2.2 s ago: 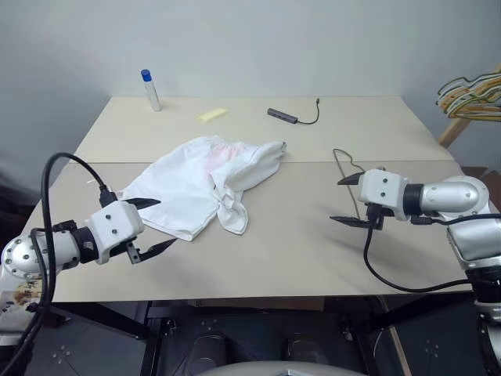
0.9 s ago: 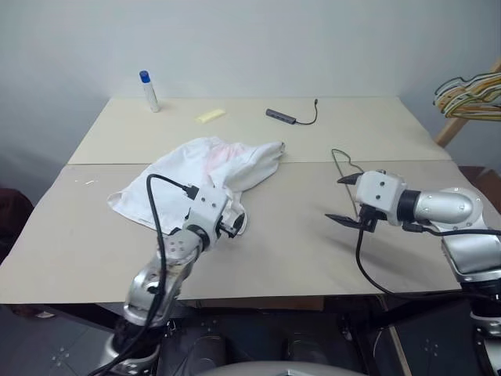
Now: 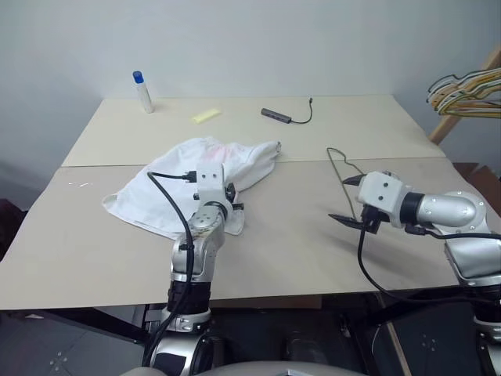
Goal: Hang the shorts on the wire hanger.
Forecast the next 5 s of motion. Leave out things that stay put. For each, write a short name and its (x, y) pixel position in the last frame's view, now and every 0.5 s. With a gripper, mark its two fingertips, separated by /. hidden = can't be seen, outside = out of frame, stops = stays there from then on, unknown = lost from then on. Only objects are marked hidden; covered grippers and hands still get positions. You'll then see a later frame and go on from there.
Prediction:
white shorts: (195, 184) (192, 191) (187, 200) (181, 207) (183, 203) (203, 187) (232, 173) (234, 191) (226, 213) (227, 216) (223, 218)
green wire hanger: (354, 183) (350, 181) (348, 180) (349, 181) (351, 181) (350, 180) (340, 177) (345, 179) (354, 182) (354, 182) (348, 180)
left gripper: (213, 180)/(232, 183) (221, 213)/(225, 216) (202, 243)/(204, 246) (173, 258)/(175, 261) (171, 245)/(174, 248) (180, 196)/(183, 200) (202, 156)/(205, 160) (178, 226)/(180, 229) (165, 281)/(166, 284) (150, 238)/(151, 264) (163, 199)/(167, 240)
right gripper: (341, 183)/(328, 215) (339, 183)/(327, 214) (316, 182)/(311, 213) (279, 188)/(282, 209) (274, 195)/(277, 203) (290, 192)/(290, 196) (308, 195)/(308, 199) (306, 220)/(306, 224) (304, 244)/(304, 248) (316, 221)/(316, 244) (322, 199)/(329, 214)

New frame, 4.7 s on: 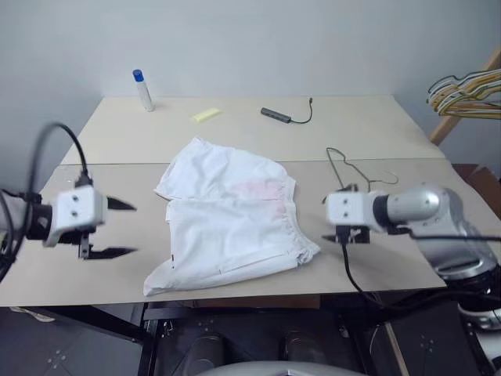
white shorts: (227, 217) (220, 219) (214, 221) stops
green wire hanger: (354, 182) (344, 179) (337, 178) (332, 178) (317, 151) (278, 129) (253, 130) (253, 131) (221, 106) (203, 81) (205, 78)
left gripper: (137, 208)/(138, 250) (181, 192)/(186, 234) (206, 185)/(215, 227) (214, 170)/(229, 207) (233, 152)/(247, 166) (244, 133)/(253, 132) (243, 126)/(250, 123) (243, 131)/(247, 129) (211, 106)/(215, 104) (185, 86)/(189, 85) (186, 84)/(190, 83)
right gripper: (322, 202)/(321, 237) (322, 197)/(334, 199) (322, 197)/(336, 189) (326, 198)/(332, 194) (323, 188)/(325, 188) (298, 177)/(300, 179) (281, 176)/(281, 178) (279, 178)/(280, 181) (297, 164)/(285, 185) (281, 178)/(278, 193) (262, 181)/(262, 193)

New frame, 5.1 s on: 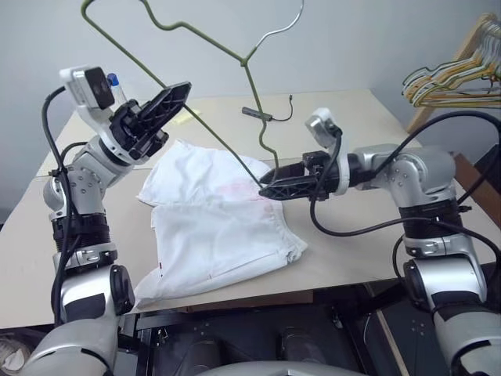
white shorts: (214, 222) (214, 222) (214, 222) (217, 221) (218, 220) (215, 221) (216, 221) (213, 224) (214, 223) (223, 213) (213, 215)
green wire hanger: (206, 79) (211, 85) (218, 90) (257, 98) (318, 168) (335, 207) (323, 210) (308, 213) (297, 199) (290, 169) (260, 158)
left gripper: (188, 85)/(191, 83) (193, 88)/(196, 86) (200, 95)/(206, 92) (185, 153)/(196, 169) (190, 196)/(200, 226) (201, 205)/(209, 238) (202, 205)/(210, 237) (200, 208)/(209, 240) (200, 209)/(209, 240) (199, 209)/(209, 240) (152, 79)/(175, 120)
right gripper: (259, 180)/(258, 193) (253, 181)/(252, 184) (253, 180)/(252, 183) (280, 175)/(279, 177) (337, 222)/(336, 225) (358, 253)/(357, 255) (349, 255)/(348, 258) (343, 258)/(342, 261) (331, 242)/(330, 244) (319, 216)/(319, 219) (297, 202)/(297, 204)

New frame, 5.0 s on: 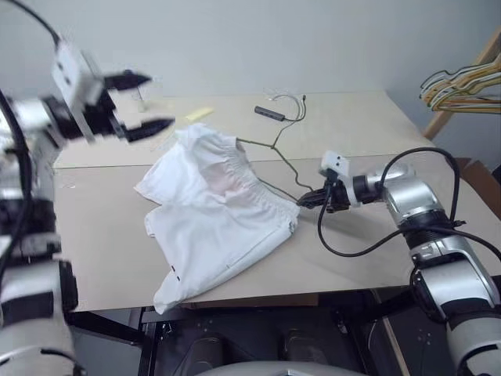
white shorts: (213, 215) (208, 223) (204, 227) (204, 227) (200, 226) (195, 224) (194, 221) (202, 218) (222, 212) (231, 207) (234, 200)
green wire hanger: (260, 158) (242, 168) (236, 173) (234, 172) (228, 162) (224, 154) (222, 149) (222, 151) (222, 159) (225, 159) (227, 151)
left gripper: (152, 79)/(175, 120) (194, 130)/(193, 167) (208, 157)/(206, 176) (204, 166)/(205, 171) (200, 160)/(201, 164) (194, 154)/(196, 158) (193, 151)/(194, 154) (191, 153)/(193, 156) (190, 160)/(192, 163) (192, 157)/(193, 161) (193, 151)/(195, 154)
right gripper: (297, 202)/(297, 204) (288, 198)/(289, 201) (286, 201)/(287, 204) (283, 197)/(284, 199) (300, 179)/(291, 198) (299, 195)/(287, 204) (269, 213)/(265, 212) (279, 203)/(277, 202) (302, 186)/(301, 189) (303, 157)/(303, 160) (277, 147)/(278, 150)

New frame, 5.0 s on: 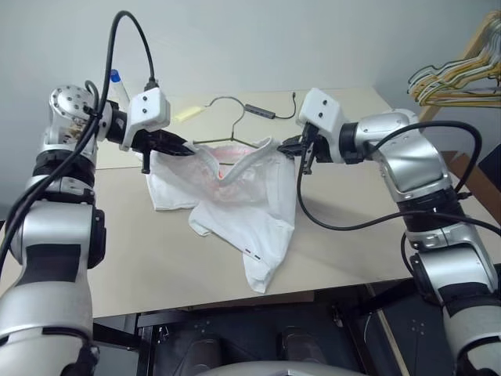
white shorts: (234, 200) (233, 201) (233, 200) (232, 197) (258, 190) (348, 184) (441, 175) (459, 168) (447, 174) (447, 180) (450, 188)
green wire hanger: (227, 151) (228, 153) (228, 151) (229, 146) (283, 139) (406, 149) (485, 135) hidden hidden hidden hidden
left gripper: (193, 151)/(195, 154) (194, 153)/(195, 156) (195, 147)/(197, 158) (194, 132)/(199, 162) (171, 74)/(193, 110) (237, 136)/(248, 168) (243, 132)/(256, 165) (245, 131)/(258, 165) (246, 120)/(258, 157) (235, 119)/(248, 156) (216, 123)/(233, 157)
right gripper: (277, 147)/(278, 150) (279, 149)/(271, 166) (277, 153)/(266, 171) (268, 163)/(267, 167) (309, 164)/(308, 167) (404, 173)/(406, 179) (467, 150)/(470, 154) outside outside outside outside

